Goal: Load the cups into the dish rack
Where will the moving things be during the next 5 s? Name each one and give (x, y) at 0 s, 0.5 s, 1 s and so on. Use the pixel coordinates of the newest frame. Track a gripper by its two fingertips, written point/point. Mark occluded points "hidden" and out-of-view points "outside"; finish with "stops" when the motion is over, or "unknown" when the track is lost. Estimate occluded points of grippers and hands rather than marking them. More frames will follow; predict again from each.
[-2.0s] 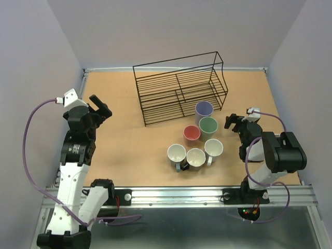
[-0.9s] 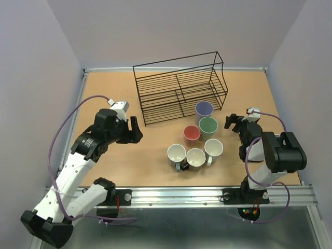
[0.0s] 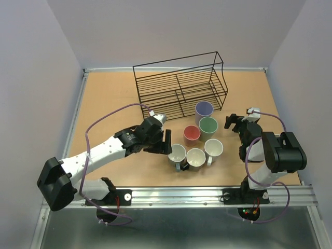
blue-grey mug: (177, 156) (177, 156) (175, 157) (173, 159) (179, 134) (186, 110) (184, 89) (194, 84) stops
robot's left gripper: (158, 149)/(171, 151) (162, 153)/(173, 155) (168, 155)/(170, 156) (165, 156)/(167, 157) (159, 148)/(161, 148) (175, 106)/(177, 106) (175, 88)/(177, 87) (185, 82)/(186, 82) (186, 86)/(187, 85) (188, 84)/(189, 84) (186, 88)/(190, 86)
robot's right gripper: (228, 116)/(244, 117) (228, 116)/(244, 117) (228, 116)/(244, 117) (231, 112)/(247, 115) (244, 76)/(257, 86) (222, 78)/(223, 90) (212, 86)/(208, 96) (197, 97)/(196, 103) (195, 94)/(193, 99) (192, 95)/(192, 97) (192, 96)/(192, 97)

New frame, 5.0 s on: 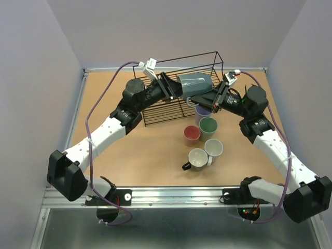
blue-grey mug: (195, 86) (205, 73) (216, 68) (214, 75) (212, 78) stops
robot's left gripper: (186, 88)/(190, 86) (168, 94)/(178, 92) (152, 103)/(164, 101) (149, 106)/(162, 105) (146, 109)/(160, 109) (145, 112)/(159, 112) (145, 113)/(158, 114) (146, 115)/(159, 116) (171, 136)/(182, 141) (182, 149)/(194, 154) (191, 150)/(197, 153)
robot's right gripper: (192, 96)/(192, 97) (201, 83)/(202, 84) (217, 79)/(219, 81) (216, 84)/(218, 85) (211, 86)/(214, 86) (210, 85)/(212, 86) (202, 85)/(214, 88) (206, 80)/(220, 84) (220, 99)/(238, 107) (225, 107)/(243, 116) (227, 111)/(245, 120)

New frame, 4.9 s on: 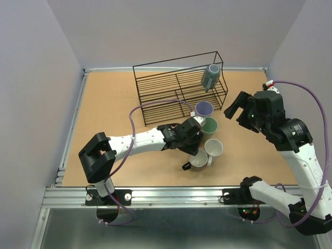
black mug: (197, 159) (200, 159) (194, 141) (189, 122) (185, 106) (178, 98) (182, 96) (184, 95) (182, 94) (179, 99) (176, 103)
robot's left gripper: (189, 149)/(197, 153) (194, 155)/(194, 155) (180, 149)/(181, 149) (164, 109)/(164, 109) (173, 103)/(174, 103) (169, 96)/(169, 96) (172, 95)/(172, 95) (174, 94)/(174, 93) (174, 94)/(174, 94) (173, 97)/(173, 95) (165, 104)/(168, 98)
robot's right gripper: (226, 111)/(244, 120) (227, 113)/(245, 121) (221, 113)/(238, 120) (201, 95)/(207, 100) (197, 91)/(197, 94) (194, 90)/(195, 93) (192, 84)/(190, 89) (191, 83)/(187, 89) (186, 84)/(184, 89) (183, 85)/(184, 91) (177, 92)/(180, 97)

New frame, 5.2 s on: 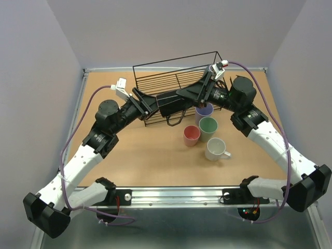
black mug: (175, 104) (175, 99) (179, 86) (185, 83) (189, 84) (193, 83) (196, 82) stops
robot's left gripper: (162, 105)/(166, 99) (150, 109)/(156, 103) (141, 114)/(149, 108) (137, 116)/(145, 111) (137, 116)/(146, 111) (140, 116)/(149, 112) (142, 115)/(151, 111) (142, 115)/(150, 111) (142, 116)/(150, 111) (141, 118)/(149, 113) (155, 121)/(164, 118)
robot's right gripper: (176, 92)/(179, 98) (174, 88)/(180, 94) (177, 75)/(189, 80) (183, 71)/(199, 75) (185, 75)/(200, 77) (190, 72)/(206, 75) (193, 71)/(208, 75) (195, 71)/(210, 75) (192, 73)/(209, 77) (192, 67)/(210, 72) (214, 76)/(234, 83)

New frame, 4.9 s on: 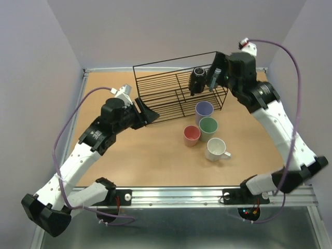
white mug: (216, 149) (216, 149) (216, 149) (217, 150) (218, 154) (214, 157) (194, 145) (173, 133) (166, 116) (175, 115) (177, 111)
robot's left gripper: (150, 118)/(159, 115) (187, 139)/(197, 138) (205, 144)/(216, 144) (207, 149)/(217, 150) (210, 152)/(212, 152) (204, 154)/(206, 154) (185, 145)/(187, 145) (160, 130)/(162, 131) (154, 114)/(155, 114) (163, 113)/(164, 113) (166, 110)/(168, 110)
robot's right gripper: (210, 70)/(230, 77) (228, 103)/(247, 112) (236, 116)/(254, 125) (238, 120)/(259, 127) (239, 124)/(260, 130) (239, 125)/(259, 131) (217, 120)/(231, 123) (197, 121)/(203, 126) (190, 127)/(193, 130) (188, 119)/(186, 123) (186, 116)/(184, 120)

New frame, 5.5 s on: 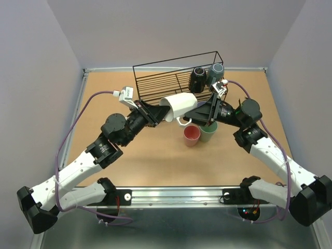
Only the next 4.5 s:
white mug: (179, 107) (179, 103) (178, 101) (178, 101) (177, 103) (175, 95) (177, 82) (179, 77) (177, 80) (177, 83)
robot's left gripper: (168, 106)/(169, 106) (169, 104)/(170, 104) (168, 102)/(169, 101) (168, 102)/(169, 102) (166, 103)/(169, 103) (158, 110)/(166, 110) (146, 118)/(154, 118) (140, 121)/(148, 120) stops
robot's right gripper: (185, 113)/(183, 116) (181, 112)/(180, 115) (179, 112)/(179, 113) (179, 112)/(179, 114) (178, 113)/(178, 114) (175, 106)/(175, 107) (174, 92)/(176, 93) (179, 87)/(182, 87) (177, 94)/(180, 93) (179, 92)/(182, 92)

